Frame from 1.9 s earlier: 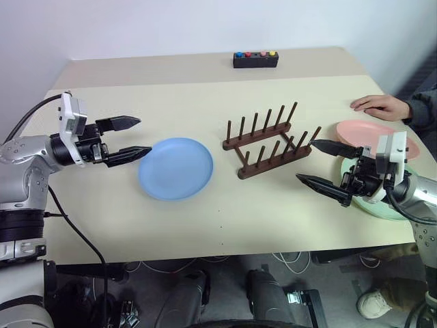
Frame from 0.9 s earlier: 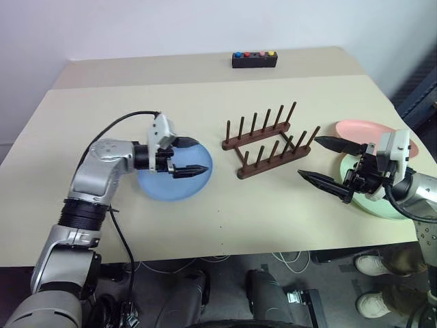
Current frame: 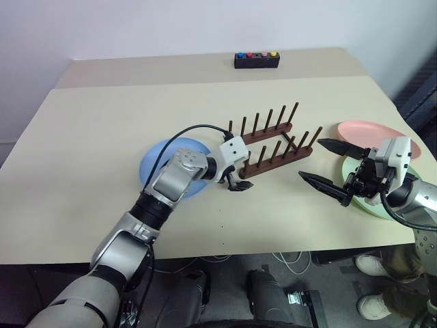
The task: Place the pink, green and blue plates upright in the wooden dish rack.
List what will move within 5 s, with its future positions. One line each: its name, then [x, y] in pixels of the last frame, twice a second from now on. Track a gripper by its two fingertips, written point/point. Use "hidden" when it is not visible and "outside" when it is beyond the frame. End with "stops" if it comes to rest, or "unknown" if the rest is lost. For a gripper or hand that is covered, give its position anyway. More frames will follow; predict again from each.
brown wooden dish rack: [270, 142] [269, 142] [272, 145] [277, 150] [279, 153] [279, 153] [279, 153] [279, 153] [276, 147] [268, 134] [264, 126]
left gripper: [243, 161]/[253, 184] [244, 168]/[251, 180] [245, 173]/[250, 181] [243, 175]/[248, 183] [237, 170]/[243, 183] [223, 154]/[231, 176] [232, 177]/[235, 183] [243, 188]/[245, 191] [247, 176]/[249, 178] [238, 159]/[240, 161] [234, 152]/[236, 154]
right gripper: [317, 140]/[298, 172] [320, 140]/[300, 172] [326, 139]/[306, 171] [329, 144]/[310, 176] [328, 149]/[311, 181] [328, 150]/[310, 182] [307, 181]/[303, 188] [304, 185]/[303, 187] [301, 172]/[301, 175] [296, 160]/[295, 162] [295, 151]/[294, 153]

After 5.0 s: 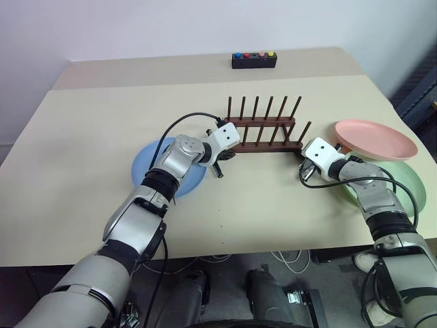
pink plate: [378, 141] [378, 141] [378, 141] [378, 141] [384, 139] [388, 140] [369, 78] [342, 50] [320, 62] [315, 76] [307, 97]
green plate: [385, 186] [385, 186] [385, 186] [384, 184] [389, 176] [382, 175] [380, 179] stops
left gripper: [234, 152]/[236, 154] [233, 147]/[235, 150] [212, 135]/[218, 157] [225, 128]/[229, 154] [224, 126]/[228, 153] [225, 124]/[229, 152] [223, 115]/[231, 141] [222, 112]/[232, 136] [214, 119]/[228, 142] [213, 121]/[228, 145] [214, 121]/[229, 146]
right gripper: [295, 151]/[294, 153] [291, 148]/[289, 150] [360, 114]/[334, 136] [378, 141]/[352, 161] [369, 158]/[365, 163] [367, 152]/[363, 156] [365, 80]/[361, 81] [354, 43]/[350, 44] [338, 56]/[334, 56] [328, 71]/[324, 72] [314, 92]/[311, 93]

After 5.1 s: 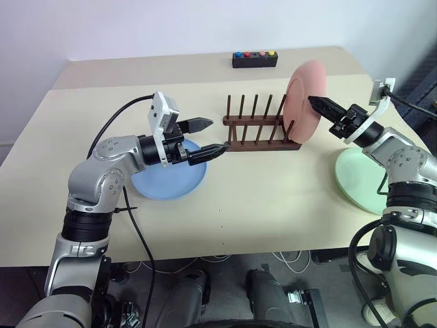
green plate: [379, 182] [379, 182] [379, 182] [379, 182] [382, 179] [387, 123] [404, 3] [309, 22] [285, 62] [282, 79] [274, 102]
left gripper: [214, 122]/[229, 146] [214, 122]/[230, 147] [225, 136]/[237, 163] [252, 154]/[259, 187] [252, 154]/[260, 186] [248, 145]/[258, 175] [242, 126]/[256, 154] [223, 127]/[237, 154] [222, 130]/[237, 156] stops
right gripper: [311, 96]/[308, 97] [334, 83]/[315, 90] [368, 118]/[344, 134] [360, 182]/[337, 197] [361, 191]/[347, 200] [363, 184]/[359, 187] outside [345, 0]/[340, 0] [299, 55]/[295, 55] [292, 72]/[287, 73] [282, 91]/[277, 92]

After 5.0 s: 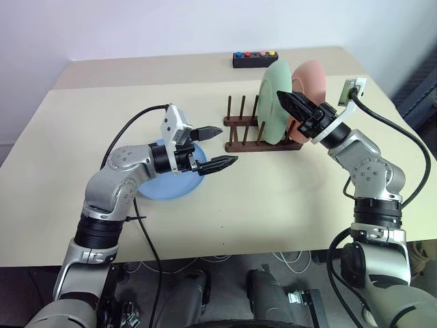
blue plate: [169, 168] [169, 168] [169, 168] [169, 168] [169, 168] [169, 168] [171, 158] [173, 111] [176, 65] [184, 45] [203, 47]
left gripper: [223, 131]/[238, 158] [225, 130]/[240, 157] [184, 133]/[202, 153] [133, 136]/[155, 149] [113, 149]/[134, 154] [129, 159]/[142, 160] [142, 157]/[149, 157] [142, 121]/[147, 121] [143, 85]/[146, 85] [150, 73]/[153, 72] [166, 77]/[168, 76]
right gripper: [282, 91]/[277, 92] [285, 89]/[265, 104] [283, 98]/[267, 123] [279, 111]/[267, 147] [275, 119]/[265, 157] [274, 120]/[262, 156] [271, 116]/[257, 153] [260, 100]/[244, 143] [248, 83]/[231, 133] [228, 77]/[218, 123] [214, 87]/[214, 118]

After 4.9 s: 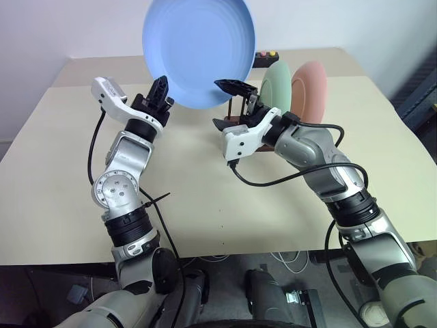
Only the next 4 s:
blue plate: [199, 45] [219, 53] [231, 27] [235, 38] [237, 55] [243, 76] [240, 96] [239, 100] [238, 102]
left gripper: [163, 77]/[166, 76] [175, 77]/[178, 74] [176, 68]/[185, 64] [171, 87]/[186, 92] [168, 103]/[188, 116] [170, 103]/[189, 131] stops
right gripper: [214, 82]/[212, 120] [216, 107]/[219, 113] [219, 85]/[222, 92] [231, 62]/[230, 65] [240, 50]/[235, 51] [246, 67]/[242, 68] [241, 87]/[237, 87] [255, 75]/[235, 79] [264, 61]/[237, 69]

